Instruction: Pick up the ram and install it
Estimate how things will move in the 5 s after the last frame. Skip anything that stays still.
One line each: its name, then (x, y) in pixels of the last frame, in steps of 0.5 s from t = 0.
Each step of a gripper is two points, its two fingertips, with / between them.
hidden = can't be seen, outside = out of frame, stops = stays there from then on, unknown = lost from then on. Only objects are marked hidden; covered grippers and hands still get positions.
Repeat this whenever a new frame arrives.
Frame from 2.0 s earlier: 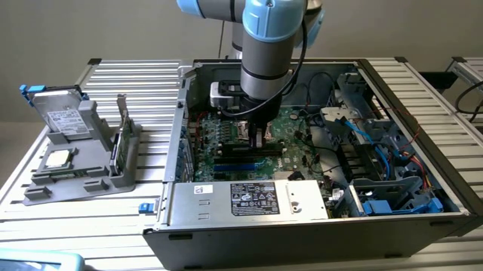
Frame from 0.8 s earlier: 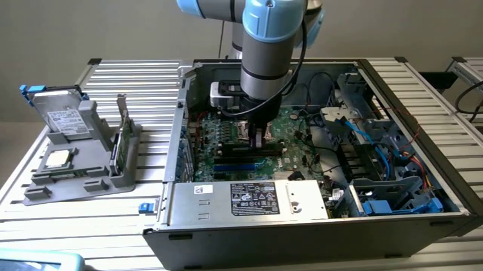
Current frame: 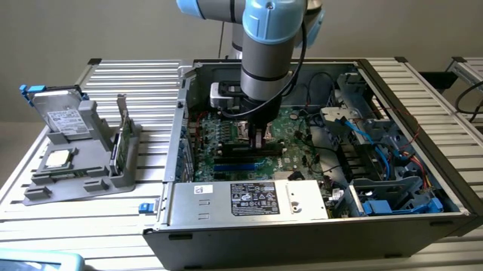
gripper: (253, 147)/(253, 149) (253, 147)/(253, 149) (253, 147)/(253, 149) (252, 147)/(253, 150) (252, 142)/(253, 152) (253, 134)/(254, 151) (253, 125)/(255, 145) (254, 120)/(255, 139) stops

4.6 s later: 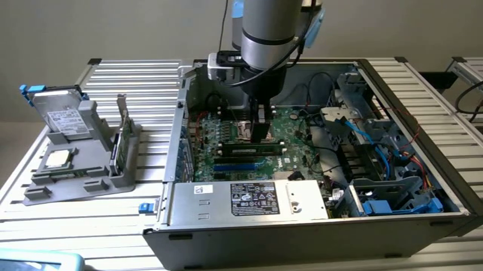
gripper: (254, 120)/(255, 139) (254, 120)/(255, 139) (254, 124)/(255, 137) (254, 128)/(255, 133) (256, 130)/(256, 131) (266, 132)/(266, 132) (269, 135)/(269, 135) (268, 139)/(268, 139) (268, 142)/(268, 142) stops

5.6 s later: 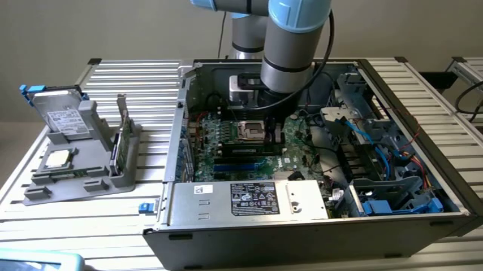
gripper: (267, 143)/(267, 144) (268, 142)/(268, 142) (268, 142)/(268, 143) (268, 144)/(268, 145) (268, 144)/(268, 145) (268, 145)/(268, 145) (268, 143)/(268, 143) (267, 139)/(267, 140) (264, 139)/(264, 140) (258, 140)/(258, 140) (251, 140)/(251, 140)

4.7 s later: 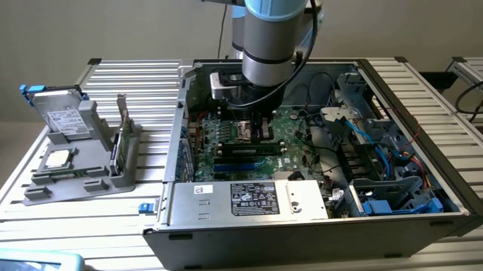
gripper: (255, 140)/(255, 140) (248, 141)/(248, 141) (244, 141)/(244, 141) (243, 141)/(243, 141) (242, 142)/(242, 142) (240, 143)/(240, 143) (238, 145)/(238, 145) (238, 143)/(238, 144) (238, 137)/(238, 137) (241, 131)/(241, 131) (248, 128)/(248, 128)

